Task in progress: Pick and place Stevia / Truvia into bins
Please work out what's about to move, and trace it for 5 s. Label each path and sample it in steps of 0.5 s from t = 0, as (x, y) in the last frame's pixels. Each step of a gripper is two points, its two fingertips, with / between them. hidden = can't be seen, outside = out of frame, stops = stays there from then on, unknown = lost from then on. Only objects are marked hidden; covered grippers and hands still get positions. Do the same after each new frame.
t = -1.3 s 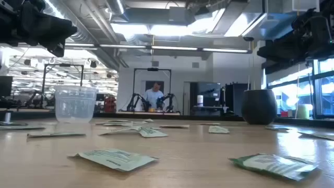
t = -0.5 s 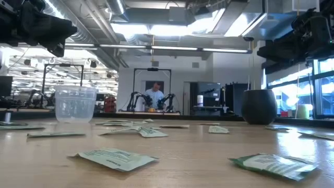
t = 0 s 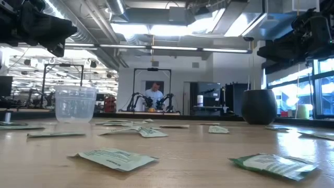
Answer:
robot's right gripper: (259, 50)/(257, 53) (259, 51)/(257, 53) (259, 51)/(257, 53) (259, 51)/(257, 53) (259, 50)/(257, 53) (259, 51)/(257, 53) (259, 50)/(257, 53) (260, 47)/(258, 51) (255, 43)/(254, 45) (269, 92)/(270, 93) (271, 111)/(274, 111)

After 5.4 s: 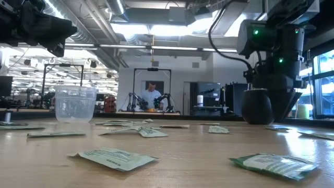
light green sweetener packet: (277, 128) (278, 128) (278, 128) (278, 128) (272, 120) (277, 93) (294, 64) hidden hidden hidden hidden
robot's right gripper: (276, 122)/(279, 121) (279, 131)/(283, 129) (282, 134)/(286, 133) (282, 134)/(283, 134) (270, 123)/(270, 123) (266, 91)/(266, 91) outside outside outside outside (284, 32)/(286, 36)

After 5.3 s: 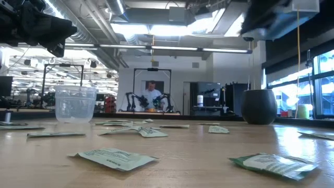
light green sweetener packet: hidden hidden hidden hidden hidden hidden hidden (70, 65) (78, 70) (78, 82) (76, 92)
robot's left gripper: (76, 30)/(72, 25) (69, 9)/(60, 1) (57, 29)/(43, 17) outside outside outside outside (32, 83)/(32, 83) (87, 65)/(87, 65) (83, 77)/(83, 77) (80, 87)/(81, 87)
robot's right gripper: (238, 28)/(237, 34) (224, 35)/(221, 40) (222, 34)/(220, 39) (223, 36)/(220, 40) stops

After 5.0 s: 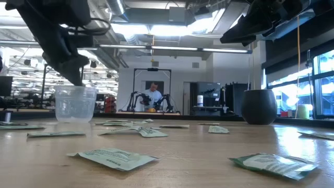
light green sweetener packet: (76, 92) (75, 112) (75, 116) (75, 116) (75, 116) (75, 116) (75, 116) (75, 116) (75, 116) (74, 116) (69, 117)
light green sweetener packet: (21, 128) (21, 128) (21, 128) (21, 128) (21, 128) (21, 125) (29, 101) (72, 70) (79, 76) (72, 90) (69, 108)
robot's left gripper: (80, 87)/(81, 87) (77, 92)/(78, 93) (83, 73)/(83, 72) (59, 83)/(56, 81) (39, 122)/(33, 122) (34, 131)/(31, 131) (37, 105)/(37, 105) (81, 69)/(81, 69) (86, 75)/(86, 75) (77, 92)/(77, 92) (75, 94)/(75, 95)

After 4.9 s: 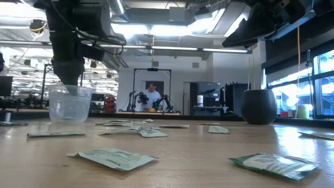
light green sweetener packet: (69, 107) (68, 114) stops
light green sweetener packet: (118, 121) (118, 121) (118, 121) (118, 121) (118, 121) (118, 121) (116, 84) (89, 75) (73, 85) (70, 96) (69, 106)
robot's left gripper: (75, 95)/(75, 95) (93, 79)/(94, 79) (118, 82)/(120, 81) (120, 111)/(122, 111) (120, 122)/(121, 122) (120, 120)/(120, 120) (122, 85)/(122, 85) (89, 67)/(89, 66) (73, 87)/(73, 87) (82, 74)/(82, 73) (78, 48)/(75, 46)

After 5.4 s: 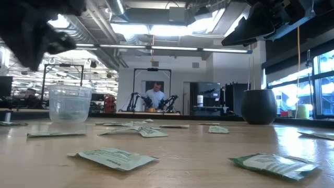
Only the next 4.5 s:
light green sweetener packet: hidden hidden hidden hidden hidden hidden hidden (58, 73) (70, 86) (70, 110)
robot's left gripper: (32, 71)/(27, 68) outside outside outside outside outside outside (70, 69)/(70, 69) (74, 83)/(73, 83) (75, 86)/(74, 88)

